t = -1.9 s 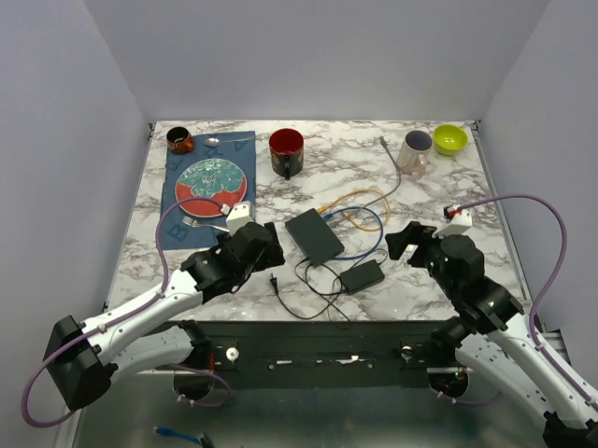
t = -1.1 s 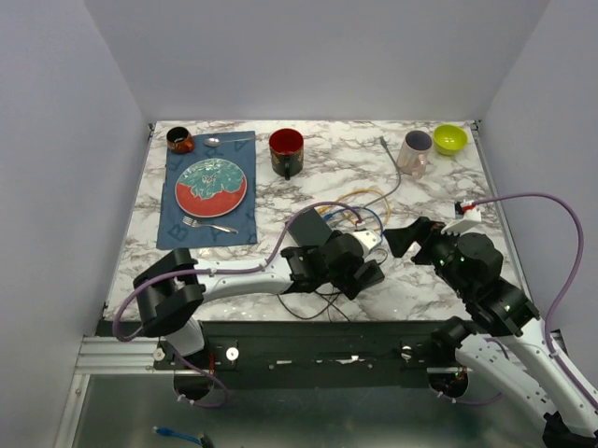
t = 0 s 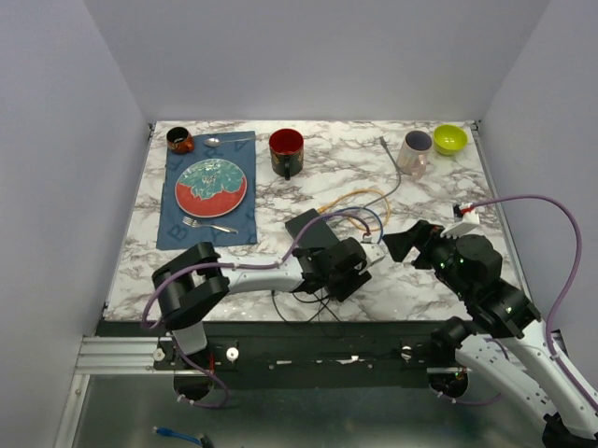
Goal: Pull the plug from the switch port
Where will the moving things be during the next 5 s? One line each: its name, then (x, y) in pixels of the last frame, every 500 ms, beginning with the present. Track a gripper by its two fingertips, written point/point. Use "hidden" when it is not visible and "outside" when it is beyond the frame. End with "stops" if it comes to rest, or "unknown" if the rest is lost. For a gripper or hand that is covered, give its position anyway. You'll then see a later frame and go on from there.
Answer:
black network switch: (315, 236) (315, 236) (315, 236) (315, 236) (315, 236) (315, 236) (319, 236) (331, 235) (331, 228) stops
black power adapter: (349, 283) (304, 284) (271, 267) (274, 246) stops
grey ethernet cable: (385, 187) (385, 187) (385, 187) (385, 187) (385, 187) (385, 187) (388, 188) (404, 205) (411, 259) (408, 288) (407, 288)
blue ethernet cable: (356, 232) (356, 232) (356, 232) (356, 232) (356, 232) (356, 232) (359, 238) (366, 254) (352, 266) (341, 268) (341, 266)
yellow ethernet cable: (360, 208) (360, 208) (360, 208) (360, 208) (360, 208) (360, 208) (364, 214) (379, 236) (382, 262) (377, 271) (377, 270)
robot's left gripper: (340, 275)/(351, 291) (299, 279)/(315, 289) (254, 269)/(273, 267) (254, 242)/(284, 236) (282, 233)/(282, 233) (296, 246)/(296, 246) (300, 250)/(300, 250) (311, 241)/(311, 241) (326, 218)/(326, 218) (312, 206)/(312, 206) (290, 245)/(290, 245)
robot's right gripper: (385, 235)/(411, 238) (372, 236)/(398, 241) (357, 233)/(383, 239) (351, 237)/(377, 243) (349, 225)/(354, 226) (345, 232)/(345, 232) (342, 242)/(342, 242) (349, 253)/(349, 253) (332, 253)/(332, 253) (325, 226)/(332, 227) (357, 209)/(363, 211)

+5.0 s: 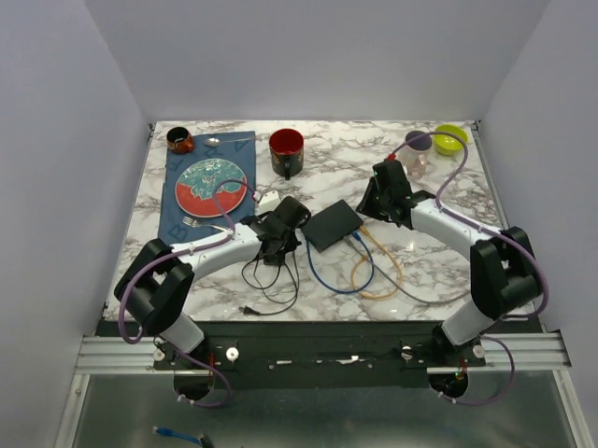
black network switch: (332, 225) (332, 225) (334, 225) (341, 221) (342, 217) (341, 215) (341, 215) (331, 208) stops
grey ethernet cable: (407, 288) (407, 288) (407, 288) (382, 305) (373, 309) (372, 309) (372, 309) (366, 303) stops
blue ethernet cable: (341, 266) (341, 266) (346, 266) (333, 262) (325, 255) (323, 253) (322, 253) (316, 249) stops
yellow ethernet cable: (377, 270) (377, 270) (378, 270) (356, 278) (341, 276) (338, 274) (338, 274) (337, 265) stops
robot's left gripper: (290, 245)/(290, 245) (299, 246)/(299, 246) (309, 243)/(309, 243) (313, 226)/(313, 226) (315, 207)/(315, 207) (301, 212)/(307, 210) (295, 241)/(300, 240) (292, 250)/(297, 248) (293, 220)/(321, 212) (321, 199)/(330, 198) (308, 212)/(322, 206)
robot's right gripper: (357, 209)/(363, 211) (361, 208)/(365, 210) (359, 214)/(361, 215) (370, 226)/(372, 227) (370, 224)/(372, 225) (363, 219)/(366, 220) (367, 251)/(371, 253) (358, 230)/(362, 232) (361, 225)/(377, 232) (355, 231)/(370, 238) (342, 203)/(350, 207)

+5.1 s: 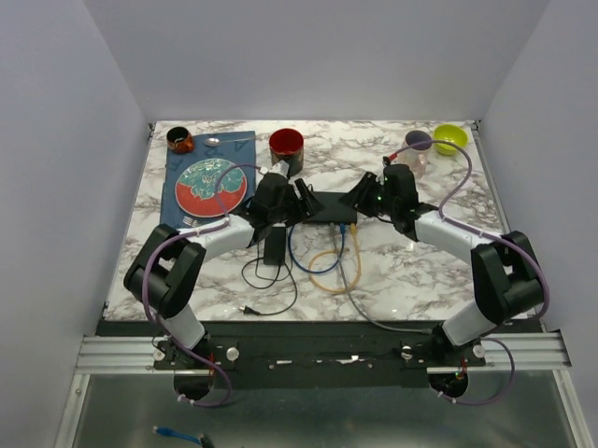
robot's left gripper: (308, 214)/(324, 207) (311, 230)/(324, 221) (324, 229)/(332, 224) (324, 235)/(333, 229) (325, 230)/(332, 224) (327, 227)/(332, 222) (330, 226)/(334, 222) stops
robot's right gripper: (339, 200)/(346, 204) (334, 203)/(334, 203) (339, 208)/(339, 208) (338, 208)/(338, 208) (338, 208)/(338, 208) (338, 208)/(338, 208) (338, 208)/(338, 208) (338, 208)/(338, 208) (343, 214)/(343, 214) (345, 230)/(345, 230) (344, 229)/(344, 229)

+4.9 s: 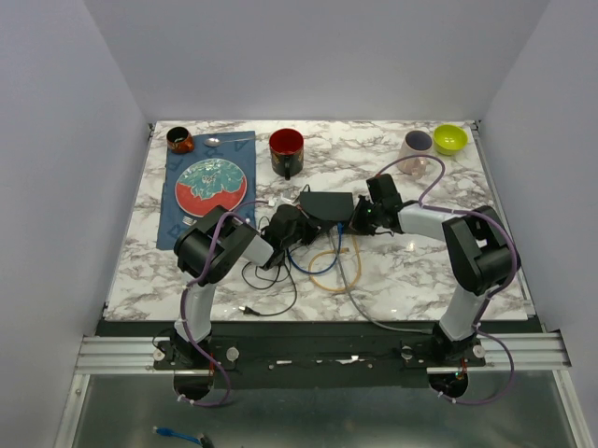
grey ethernet cable: (364, 302) (364, 310) (362, 307) (350, 285) (345, 280) (346, 282) (377, 236) (429, 212) (448, 223) stops
robot's left gripper: (331, 225)/(331, 225) (333, 236)/(333, 236) (325, 232)/(325, 232) (326, 195)/(326, 195) (324, 192)/(324, 192) (323, 194)/(323, 194) (278, 183)/(301, 170) (272, 218)/(294, 205) (269, 224)/(291, 210) (295, 234)/(314, 223) (320, 231)/(332, 223)
robot's right gripper: (344, 229)/(344, 229) (343, 229)/(343, 229) (345, 219)/(354, 223) (350, 239)/(363, 242) (340, 253)/(350, 252) (326, 266)/(328, 266) (351, 224)/(351, 224) (434, 189)/(434, 189) (436, 191)/(452, 213) (357, 193)/(360, 194) (345, 181)/(345, 181)

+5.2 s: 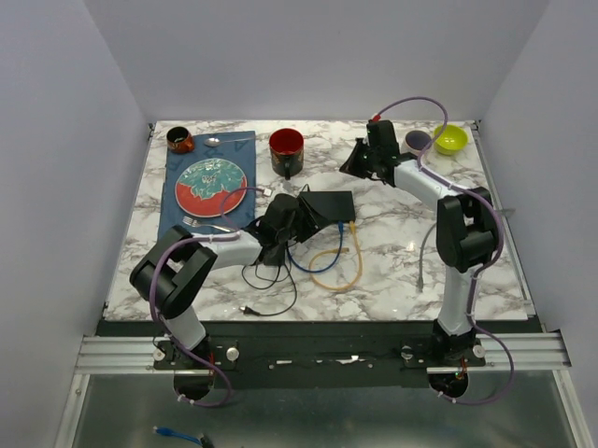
robot's left gripper: (320, 227)/(329, 221) (317, 236)/(324, 231) (317, 233)/(324, 227) (308, 232)/(321, 221) (327, 234)/(336, 227) (331, 239)/(338, 233) (336, 235)/(340, 231) (337, 235)/(340, 232) (336, 235)/(341, 229) (336, 233)/(339, 229) (338, 230)/(338, 230)
robot's right gripper: (341, 171)/(341, 171) (338, 185)/(338, 185) (345, 199)/(345, 199) (353, 186)/(353, 186) (342, 217)/(342, 217) (339, 216)/(339, 216) stops

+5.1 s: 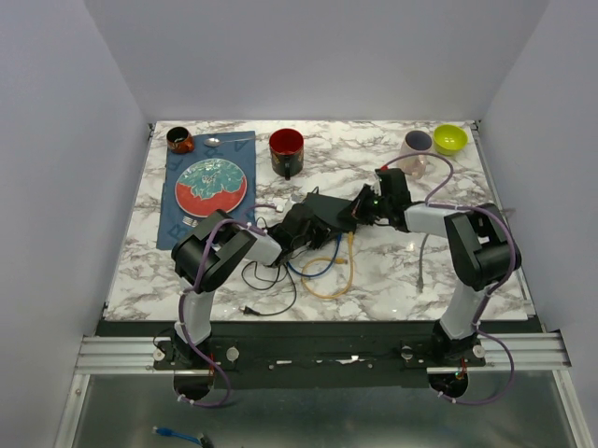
blue ethernet cable: (312, 254) (312, 254) (312, 254) (312, 253) (312, 254) (313, 258) (315, 251) (317, 246) (318, 248) (325, 242) (337, 227)
robot's left gripper: (338, 230)/(338, 230) (337, 230)/(338, 229) (339, 231)/(339, 230) (338, 230)/(338, 229) (338, 230)/(339, 230) (338, 240)/(338, 240) (336, 234)/(336, 234) (342, 212)/(342, 212) (347, 217)/(347, 217) (339, 218)/(347, 214) (307, 217)/(320, 208)
robot's right gripper: (340, 216)/(340, 216) (352, 220)/(352, 220) (352, 239)/(352, 239) (350, 237)/(350, 237) (346, 237)/(346, 237) (342, 231)/(342, 231) (343, 211)/(353, 214) (343, 246)/(354, 248) (337, 236)/(346, 238) (344, 238)/(344, 238) (353, 209)/(353, 209)

